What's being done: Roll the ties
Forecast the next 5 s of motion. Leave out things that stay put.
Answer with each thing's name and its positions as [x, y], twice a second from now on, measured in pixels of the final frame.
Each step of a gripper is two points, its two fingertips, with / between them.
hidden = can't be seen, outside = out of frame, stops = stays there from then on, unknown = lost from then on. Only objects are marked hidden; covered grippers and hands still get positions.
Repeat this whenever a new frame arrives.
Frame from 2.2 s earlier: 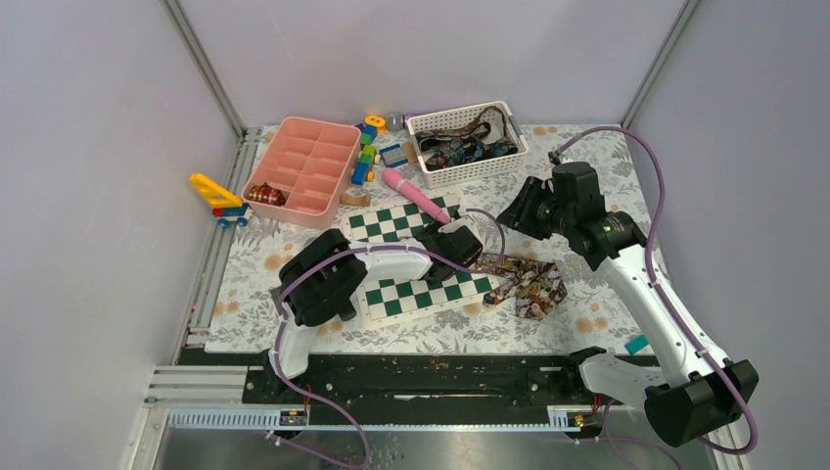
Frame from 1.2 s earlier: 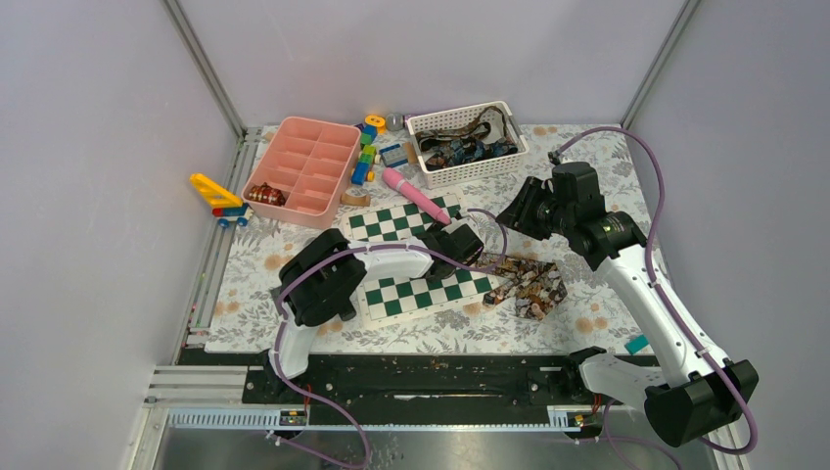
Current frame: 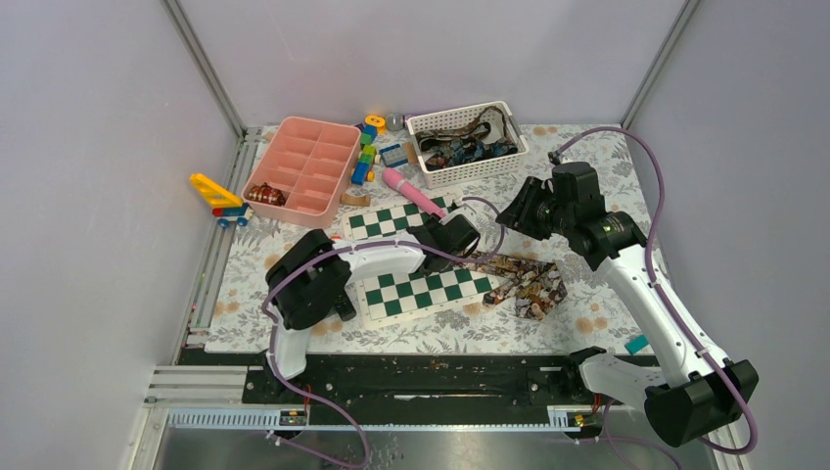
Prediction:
robot's left gripper: [416, 241]/[427, 249] [418, 234]/[429, 241] [394, 216]/[410, 222] [364, 221]/[383, 220] [367, 222]/[385, 220] [368, 226]/[385, 224] [374, 231]/[391, 230] [380, 232]/[397, 230] stops
robot's right gripper: [498, 218]/[508, 222] [524, 188]/[535, 194] [524, 200]/[535, 206] [471, 236]/[478, 239] [443, 229]/[445, 230] [437, 233]/[438, 233] [433, 240]/[436, 241] [432, 241]/[435, 242] [433, 248]/[437, 249] [432, 245]/[437, 246] [430, 236]/[437, 237]

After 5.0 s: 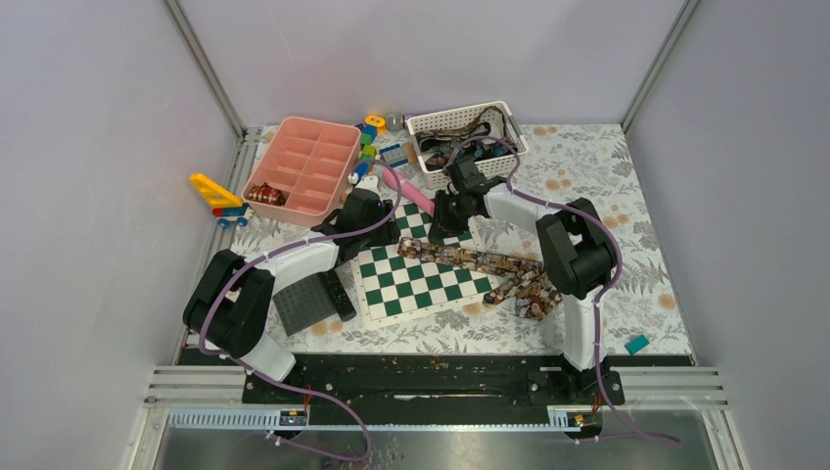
robot's left gripper: [382, 233]/[398, 232] [383, 233]/[399, 232] [384, 234]/[400, 233] [386, 237]/[402, 236] [386, 237]/[402, 236] [386, 231]/[402, 230] [384, 232]/[400, 230] [385, 230]/[400, 229] [389, 238]/[405, 236] [396, 247]/[412, 245] [405, 249]/[415, 246]
robot's right gripper: [430, 236]/[437, 237] [431, 241]/[437, 241] [431, 243]/[436, 244] [432, 247]/[436, 248] [433, 244]/[438, 245] [423, 229]/[429, 230] [406, 234]/[411, 236] [413, 242]/[418, 244] stops

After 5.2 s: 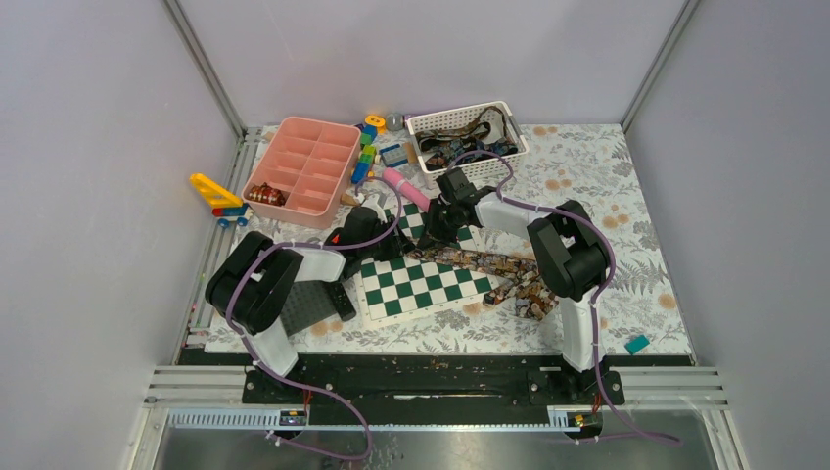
robot's left gripper: [407, 248]/[415, 247] [407, 249]/[414, 247] [403, 244]/[411, 243] [398, 232]/[406, 232] [393, 231]/[401, 233] [394, 230]/[402, 233] [399, 232]/[406, 236] [401, 233]/[413, 241] [410, 237]/[422, 246] [413, 237]/[428, 247] [417, 231]/[434, 240]
robot's right gripper: [419, 246]/[423, 247] [421, 237]/[428, 240] [453, 223]/[461, 226] [464, 238]/[472, 241] [473, 240]/[480, 244] [484, 231]/[492, 236] [492, 225]/[501, 229] [494, 224]/[503, 229] [496, 226]/[504, 231] [497, 216]/[506, 221] [510, 167]/[522, 174]

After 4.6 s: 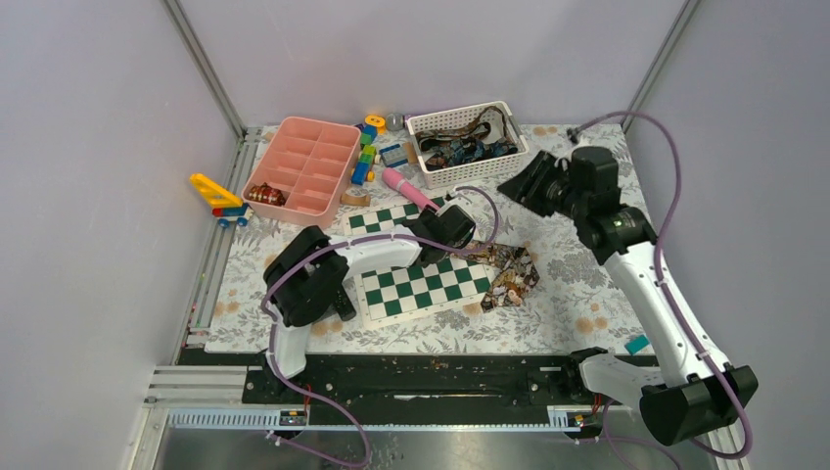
robot's left gripper: [415, 235]/[430, 244] [417, 223]/[435, 232] [376, 211]/[398, 210] [383, 216]/[403, 212] [388, 222]/[405, 218] [390, 226]/[405, 223] [392, 230]/[406, 228] [391, 234]/[404, 232] [393, 234]/[403, 232] [402, 232]/[409, 232] [405, 236]/[410, 236]
robot's right gripper: [500, 187]/[510, 193] [521, 176]/[533, 184] [463, 205]/[473, 210] [421, 230]/[429, 233] [416, 234]/[421, 236] [415, 238]/[419, 240] [416, 240]/[419, 241] [415, 240]/[421, 243] [427, 224]/[435, 227] [471, 266]/[473, 266] [483, 274]/[485, 275]

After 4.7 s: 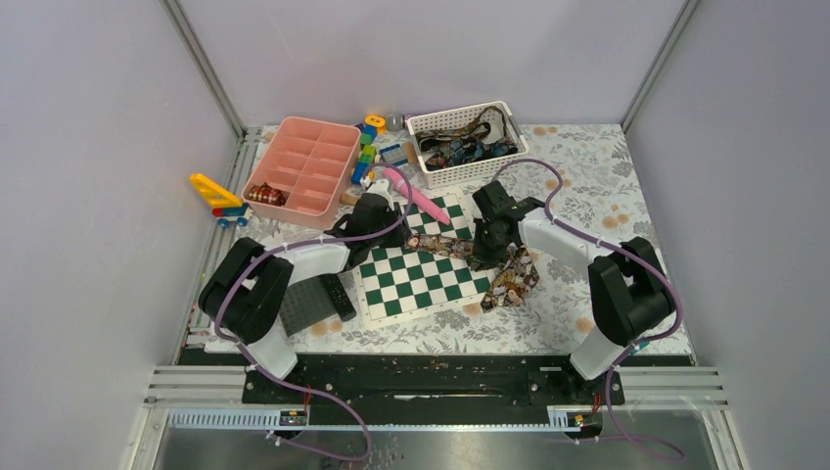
brown patterned tie: [484, 261] [485, 262] [487, 263] [488, 263] [489, 262] [491, 260] [492, 257] [498, 255] stops
robot's right gripper: [473, 268]/[475, 268] [491, 277]/[493, 277] [519, 268]/[521, 268] [492, 273]/[494, 273] [493, 277]/[494, 277] [521, 267]/[521, 267] [541, 256]/[541, 256] [548, 241]/[548, 241] [524, 263]/[524, 263] [529, 277]/[529, 277] [552, 274]/[552, 274]

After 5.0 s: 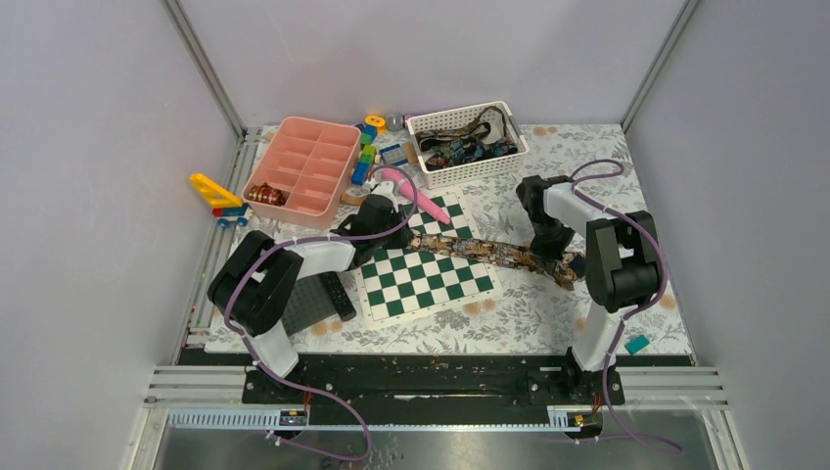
robot's left gripper: [407, 235]/[413, 235] [407, 235]/[412, 235] [407, 235]/[413, 235] [407, 235]/[413, 235] [407, 235]/[413, 235] [407, 235]/[412, 235] [407, 235]/[413, 235] [408, 236]/[413, 236] [402, 226]/[409, 226] [379, 219]/[386, 218] [376, 222]/[383, 221]
robot's right gripper: [553, 273]/[553, 273] [562, 261]/[562, 261] [549, 267]/[549, 267] [560, 281]/[560, 281] [568, 276]/[568, 276] [569, 265]/[569, 265] [565, 240]/[565, 240] [483, 211]/[498, 219] [445, 214]/[450, 217] [402, 224]/[402, 224] [395, 228]/[395, 228]

